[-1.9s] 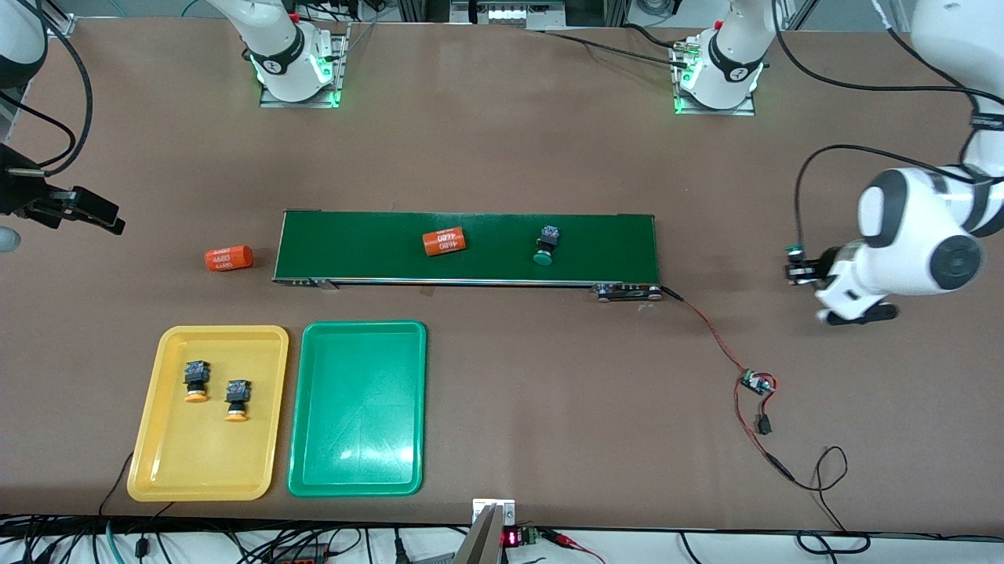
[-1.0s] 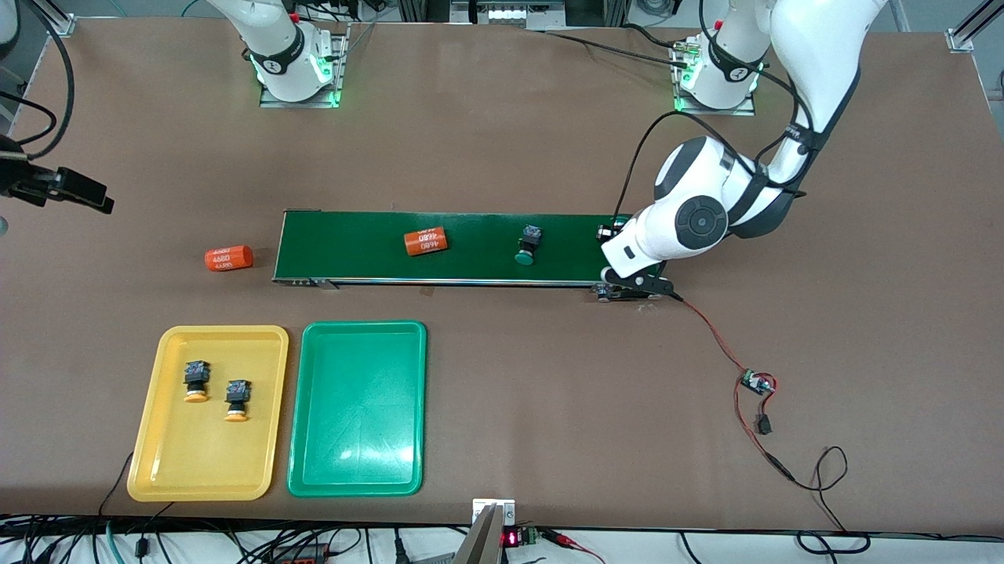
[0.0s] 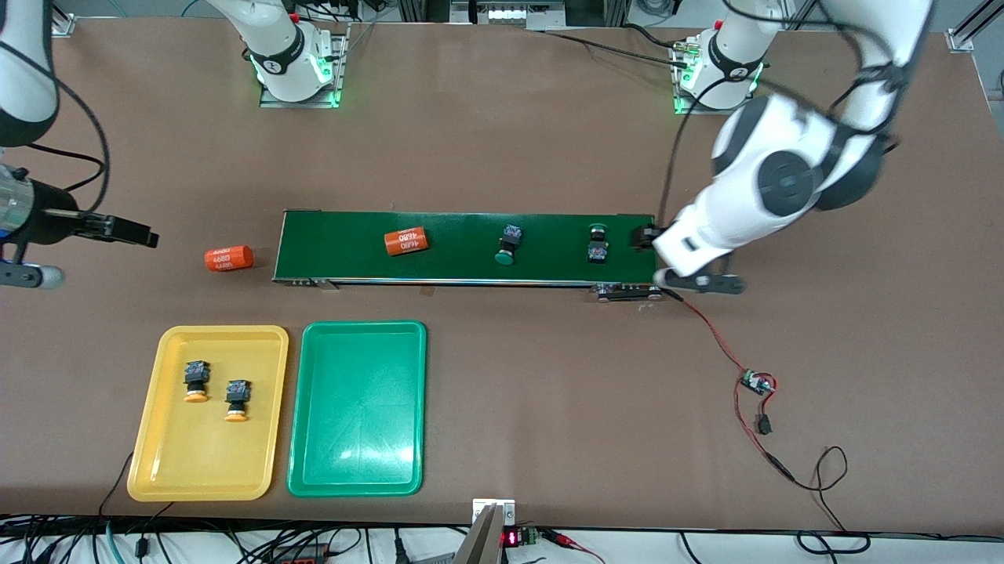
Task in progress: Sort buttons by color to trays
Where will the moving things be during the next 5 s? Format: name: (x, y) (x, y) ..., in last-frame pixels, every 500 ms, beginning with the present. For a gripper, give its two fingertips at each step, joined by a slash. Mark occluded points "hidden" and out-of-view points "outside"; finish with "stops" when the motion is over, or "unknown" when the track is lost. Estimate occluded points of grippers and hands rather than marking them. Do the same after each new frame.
orange cylinder: (406, 241) (396, 241) (386, 241) (376, 240) (366, 240) (359, 240) hidden (335, 240) (325, 240) (315, 240) hidden
green-capped black push button: (508, 244) (498, 244) (489, 244) (479, 244) (469, 244) (459, 244) (449, 244) (438, 244) (428, 244) (421, 246) (368, 294)
green-capped black push button: (598, 243) (587, 243) (577, 243) (568, 243) (558, 243) (548, 243) (538, 243) (528, 243) (518, 243) (508, 243) (497, 243)
robot's left gripper: (637, 247)/(684, 253) (762, 228)/(817, 234) (806, 218)/(869, 224) (814, 216)/(877, 221) (816, 217)/(880, 221) (817, 217)/(881, 222) (813, 214)/(876, 220) stops
robot's right gripper: (102, 234)/(154, 241) (56, 237)/(113, 247) (60, 242)/(120, 251) (91, 257)/(152, 262) (190, 266)/(243, 264) (279, 275)/(327, 274) (364, 237)/(411, 244) (406, 226)/(449, 237) (405, 240)/(441, 250) (414, 249)/(431, 254) (351, 298)/(369, 305)

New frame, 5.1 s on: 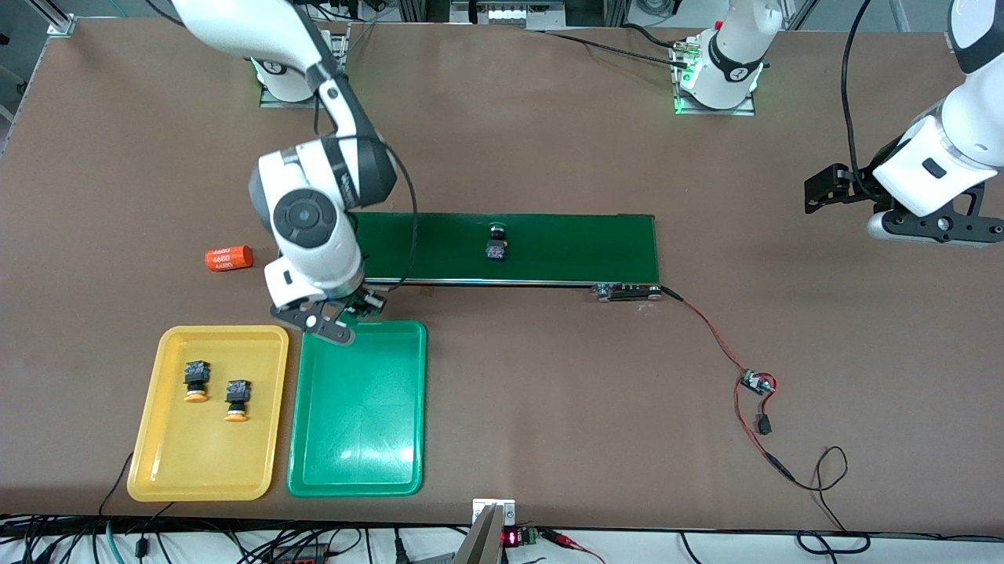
orange cylinder: hidden hidden hidden (270, 237) hidden (259, 296) stops
green-capped black push button: (359, 302) (313, 345) (316, 361) (329, 372) (334, 379) stops
green-capped black push button: (496, 243) (487, 243) (477, 243) (468, 243) (458, 243) (448, 242) (439, 241) (432, 241) (425, 241) (406, 275) (386, 315)
robot's right gripper: (342, 306)/(360, 314) (290, 355)/(309, 359) (296, 372)/(315, 374) (315, 381)/(334, 381) (306, 383)/(349, 385) (340, 315)/(388, 319) (396, 249)/(440, 257) (406, 236)/(449, 244) (402, 241)/(434, 249) (418, 250)/(435, 255) (380, 313)/(398, 318)

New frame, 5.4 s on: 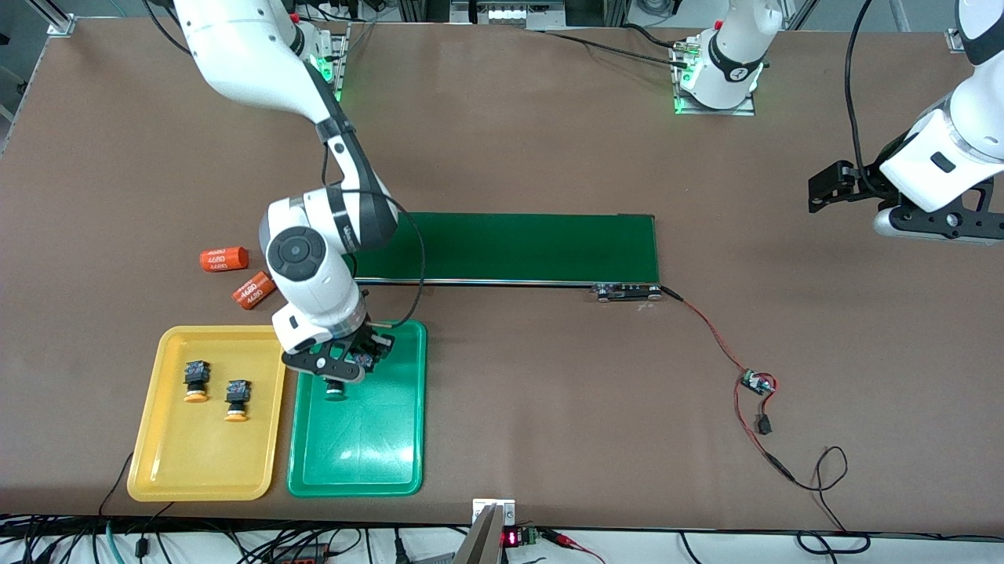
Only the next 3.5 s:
green-capped black push button: (370, 346) (366, 367) (364, 377) stops
robot's right gripper: (356, 354)/(375, 359) (350, 378)/(368, 381) (343, 380)/(378, 388) (291, 353)/(342, 360) (208, 326)/(265, 331) (37, 282)/(97, 292) (20, 213)/(82, 221) (15, 190)/(80, 197)

